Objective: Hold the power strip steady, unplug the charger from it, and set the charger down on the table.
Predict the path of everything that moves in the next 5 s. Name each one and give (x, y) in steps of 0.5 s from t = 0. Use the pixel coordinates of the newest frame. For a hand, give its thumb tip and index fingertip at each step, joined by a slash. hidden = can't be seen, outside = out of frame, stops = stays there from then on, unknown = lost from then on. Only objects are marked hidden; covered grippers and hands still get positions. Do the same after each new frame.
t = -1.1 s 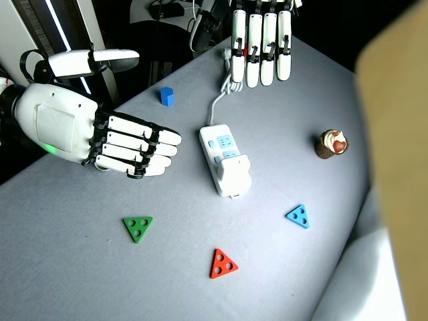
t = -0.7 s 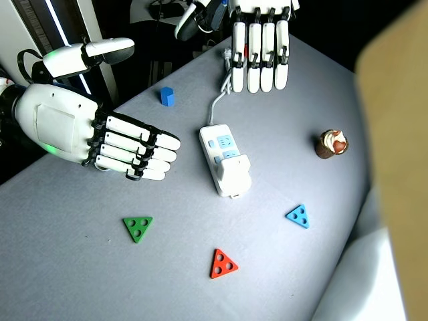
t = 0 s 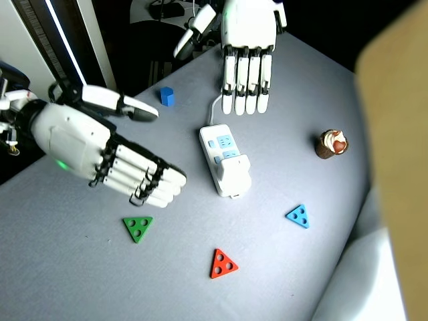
left robot hand: (157, 116)/(185, 179) (170, 136)/(198, 195) (195, 135)/(226, 189) (200, 140)/(231, 192) (211, 141)/(241, 195) (217, 142)/(247, 194) (226, 145)/(256, 196) (229, 151)/(259, 191) (231, 157)/(253, 182) (232, 157)/(248, 178) (236, 154)/(252, 174)
right robot hand: (177, 58)/(227, 113) (171, 76)/(214, 132) (171, 90)/(211, 144) (173, 98)/(211, 149) (172, 103)/(211, 154) (171, 104)/(211, 154) (171, 104)/(211, 154) (170, 102)/(210, 153) (170, 100)/(209, 152) stops

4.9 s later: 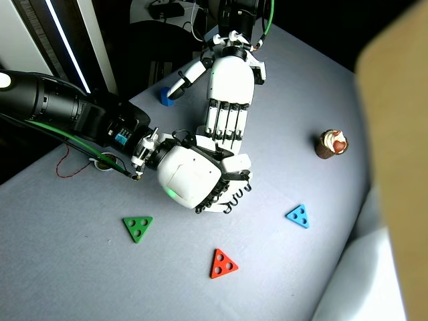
white charger: (235, 169) (242, 160) (238, 151) (226, 151) (212, 166) (199, 186) (198, 192) stops
left robot hand: (233, 156)/(249, 177) (241, 148)/(258, 167) (236, 139)/(254, 158) (222, 139)/(240, 160) (207, 152)/(225, 172) (194, 173)/(212, 185) (185, 156)/(218, 175) (164, 132)/(202, 171) (140, 119)/(169, 180) (126, 103)/(156, 163) (125, 99)/(157, 158)
right robot hand: (169, 98)/(207, 150) (168, 100)/(207, 151) (168, 100)/(207, 152) (168, 100)/(207, 152) (168, 100)/(207, 152) (168, 99)/(208, 151) (169, 98)/(208, 151) (175, 96)/(215, 148) (188, 90)/(235, 141) (194, 73)/(250, 128) (193, 64)/(256, 120)

